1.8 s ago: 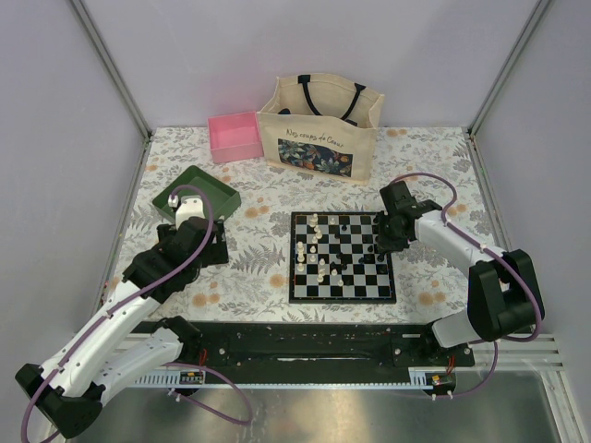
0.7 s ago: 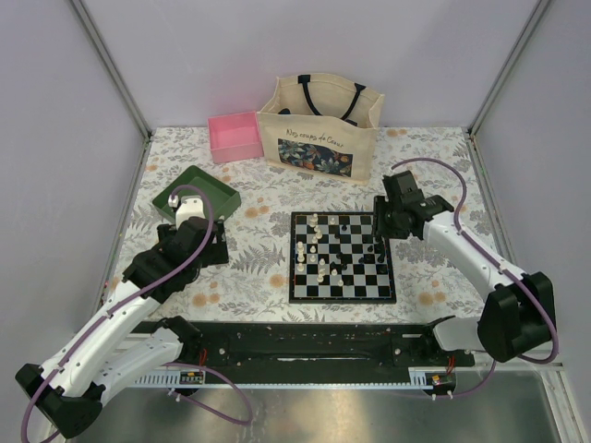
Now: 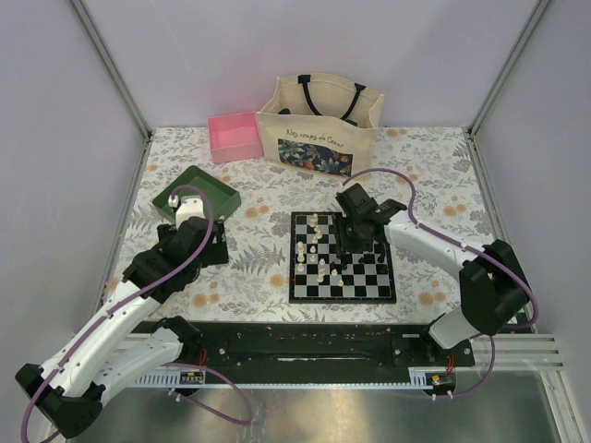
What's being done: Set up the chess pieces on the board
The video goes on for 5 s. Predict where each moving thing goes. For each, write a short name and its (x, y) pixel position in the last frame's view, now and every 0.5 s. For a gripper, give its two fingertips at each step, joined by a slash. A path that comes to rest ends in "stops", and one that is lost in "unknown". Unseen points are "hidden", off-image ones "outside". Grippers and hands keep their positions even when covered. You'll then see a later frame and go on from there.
black chess knight: (339, 256) (339, 256) (339, 256) (339, 256) (347, 245) (366, 264) (383, 281) stops
robot's right gripper: (338, 252)/(350, 251) (334, 253)/(346, 251) (334, 253)/(343, 251) (336, 251)/(341, 251) (344, 240)/(349, 240) (371, 272)/(376, 272) (381, 278)/(386, 279) stops

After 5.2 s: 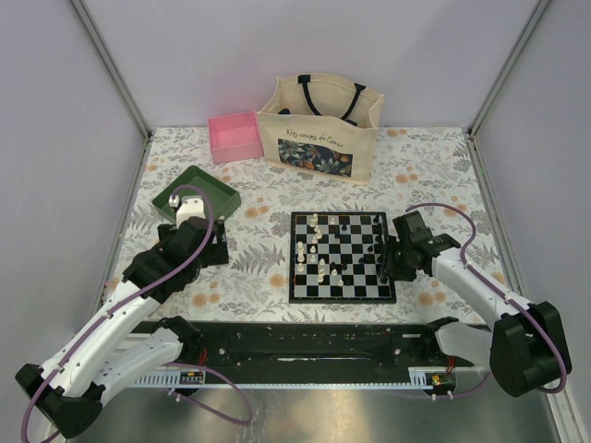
black chess rook: (344, 267) (344, 267) (344, 267) (344, 267) (344, 267) (344, 267) (344, 267) (344, 267) (345, 266) (356, 264) (378, 293)
robot's right gripper: (380, 274)/(391, 277) (379, 263)/(393, 267) (351, 262)/(365, 262) (342, 262)/(352, 262) (340, 259)/(349, 258) (341, 261)/(349, 260) (342, 262)/(348, 261) (341, 262)/(348, 261) (343, 263)/(345, 262) (354, 259)/(357, 258) (377, 290)/(379, 290)

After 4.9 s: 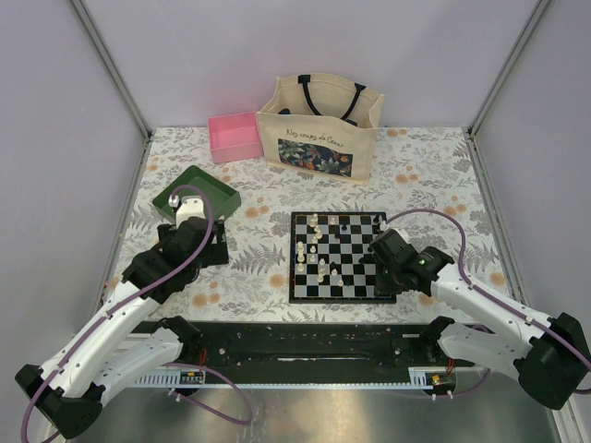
robot's right gripper: (377, 289)/(379, 290) (384, 292)/(386, 292) (385, 287)/(388, 288) (385, 288)/(388, 289) (384, 286)/(388, 287) (384, 286)/(389, 287) (383, 282)/(392, 284) (371, 259)/(385, 260) (361, 250)/(370, 251) (349, 236)/(359, 236) (339, 223)/(348, 223)

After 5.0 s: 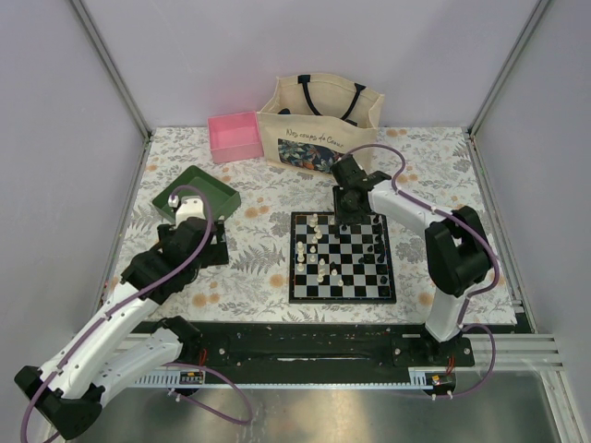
black chess pawn: (344, 228) (344, 228) (344, 228) (359, 222) (364, 220) stops
robot's right gripper: (340, 224)/(349, 223) (342, 225)/(351, 224) (346, 226)/(348, 226) (359, 220)/(361, 220) (364, 218)/(366, 218) (365, 217)/(367, 217) (366, 218)/(368, 218) (363, 218)/(370, 218) (354, 212)/(364, 213) (334, 222)/(346, 221) (332, 230)/(342, 229)

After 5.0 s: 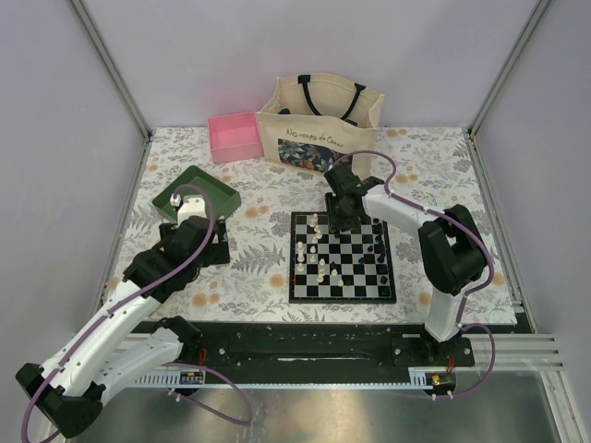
black chess pawn: (337, 236) (337, 236) (354, 234) (366, 232) (366, 232) (366, 231) (367, 229) (367, 229) (367, 229) hidden hidden
robot's right gripper: (332, 231)/(342, 230) (337, 234)/(340, 234) (360, 232)/(362, 232) (365, 230)/(368, 230) (366, 229)/(368, 229) (366, 228)/(368, 228) (366, 226)/(369, 227) (363, 224)/(372, 225) (365, 233)/(374, 234) (362, 239)/(368, 239) (363, 236)/(367, 236)

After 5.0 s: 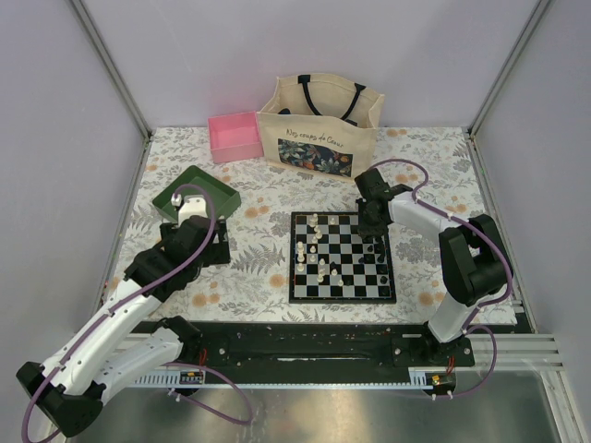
robot's right gripper: (363, 236)/(367, 236) (366, 235)/(369, 235) (365, 234)/(372, 234) (366, 231)/(373, 231) (366, 243)/(373, 243) (366, 245)/(372, 245) (368, 246)/(372, 246) (367, 244)/(374, 244) (365, 249)/(372, 249) (367, 254)/(372, 254) (369, 256)/(372, 256)

